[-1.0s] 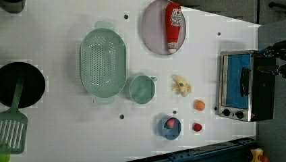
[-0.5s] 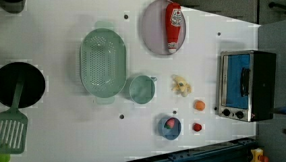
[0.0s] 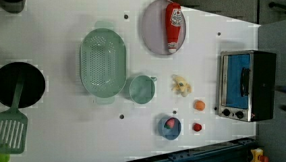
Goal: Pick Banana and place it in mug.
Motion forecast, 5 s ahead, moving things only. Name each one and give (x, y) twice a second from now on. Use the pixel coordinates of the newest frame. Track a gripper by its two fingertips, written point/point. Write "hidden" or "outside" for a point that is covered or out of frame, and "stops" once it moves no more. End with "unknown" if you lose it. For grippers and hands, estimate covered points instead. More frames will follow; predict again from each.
peeled banana plush toy: (181, 85) (181, 85) (181, 85) (182, 84) (182, 82) (184, 85) (186, 90) (188, 96) (178, 96) (162, 93) (145, 91)
robot gripper: (273, 87)/(281, 90) (218, 91)/(224, 90) (185, 90)/(191, 89) (179, 89)/(184, 88) (179, 89)/(182, 88) (179, 94)/(182, 93) (179, 101)/(183, 100) (180, 108)/(183, 107) (173, 107)/(177, 105) (162, 100)/(166, 98) (151, 93)/(156, 91)

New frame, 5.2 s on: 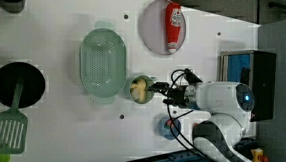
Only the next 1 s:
robot gripper: (147, 90)/(151, 88) (193, 73)/(203, 86) (265, 70)/(270, 88)

